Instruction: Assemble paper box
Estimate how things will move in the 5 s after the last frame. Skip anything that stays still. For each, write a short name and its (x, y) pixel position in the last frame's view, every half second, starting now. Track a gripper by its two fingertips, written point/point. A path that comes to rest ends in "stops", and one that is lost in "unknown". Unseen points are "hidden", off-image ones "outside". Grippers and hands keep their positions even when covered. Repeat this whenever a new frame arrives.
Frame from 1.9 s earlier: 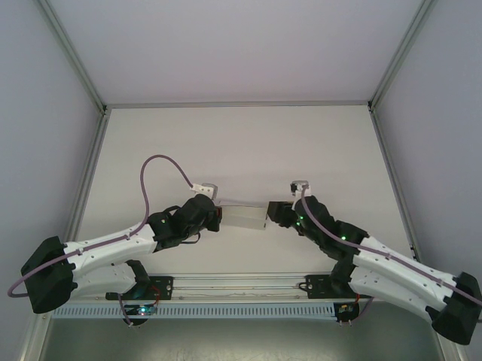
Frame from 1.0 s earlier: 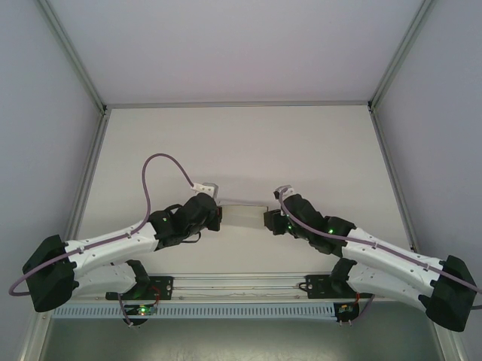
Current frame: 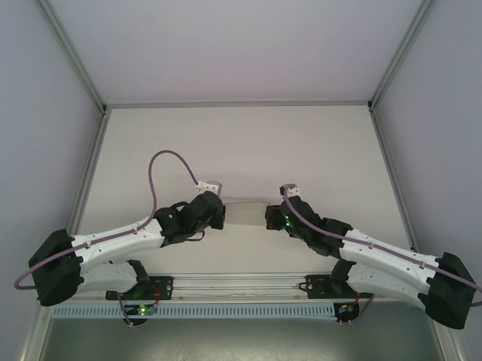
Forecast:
robot's right gripper: (266, 208)/(266, 208) (271, 210)/(271, 210) (273, 212)/(278, 211) (273, 210)/(276, 209) (271, 211)/(276, 210) (271, 210)/(272, 209) (271, 209)/(271, 209) (270, 205)/(270, 205) (276, 210)/(276, 210) (274, 209)/(274, 209) (275, 208)/(284, 207)

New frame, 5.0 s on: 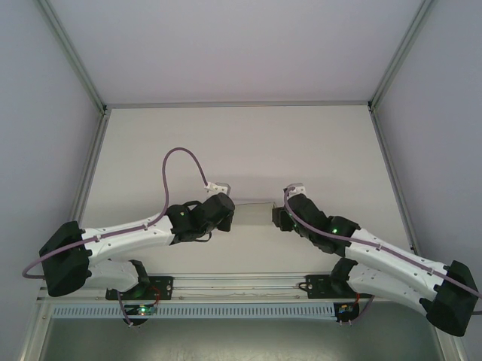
white paper box: (252, 212) (252, 211) (252, 210) (253, 209) (253, 208) (254, 207) (257, 208) (258, 208) stops
robot's right gripper: (275, 209)/(284, 207) (272, 203)/(280, 201) (273, 206)/(275, 205) (273, 201)/(274, 200) (269, 198)/(269, 198) (271, 201)/(271, 201) (279, 203)/(279, 203) (278, 202)/(278, 202) (276, 200)/(276, 200) (281, 204)/(282, 204) (278, 202)/(278, 202)

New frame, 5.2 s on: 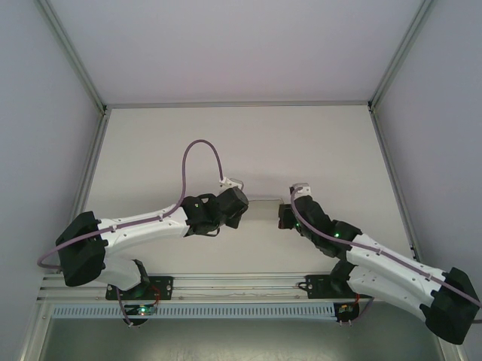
robot's right gripper: (282, 205)/(282, 205) (282, 201)/(283, 201) (280, 201)/(281, 201) (279, 198)/(293, 196) (278, 196)/(289, 195) (277, 196)/(282, 196) (271, 199)/(277, 199) (274, 201)/(285, 201) (277, 212)/(287, 211) (278, 203)/(284, 202) (277, 205)/(286, 203)

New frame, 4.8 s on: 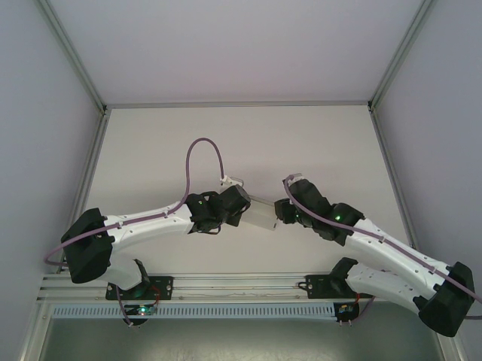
white paper box: (258, 211) (258, 211) (259, 209) (256, 205) (251, 206) (248, 206) (247, 205) (248, 204) stops
robot's left gripper: (230, 205)/(239, 208) (230, 206)/(239, 208) (231, 206)/(239, 208) (238, 210)/(245, 212) (213, 196)/(239, 202) (221, 195)/(237, 199) (226, 193)/(233, 195) stops
robot's right gripper: (277, 203)/(284, 202) (277, 207)/(284, 205) (281, 209)/(281, 209) (275, 201)/(275, 201) (275, 203)/(275, 203) (271, 202)/(271, 202) (270, 201)/(270, 201) (271, 196)/(271, 196) (268, 195)/(268, 195) (267, 194)/(267, 194) (268, 198)/(268, 198)

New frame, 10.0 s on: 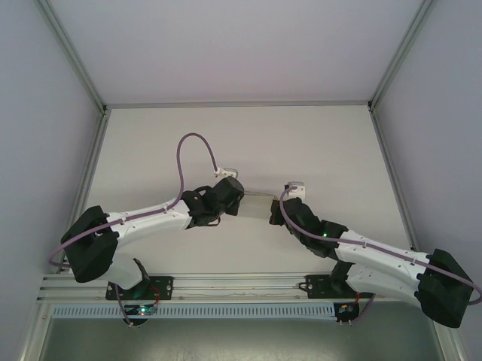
robot's left gripper: (232, 196)/(234, 196) (233, 197)/(235, 197) (233, 197)/(235, 197) (232, 197)/(234, 197) (232, 197)/(234, 197) (230, 198)/(232, 198) (228, 202)/(230, 202) stops
robot's right gripper: (275, 200)/(275, 200) (277, 201)/(277, 201) (278, 200)/(278, 200) (274, 205)/(283, 204) (278, 197)/(287, 196) (279, 200)/(284, 199) (272, 201)/(277, 200) (272, 200)/(272, 200) stops

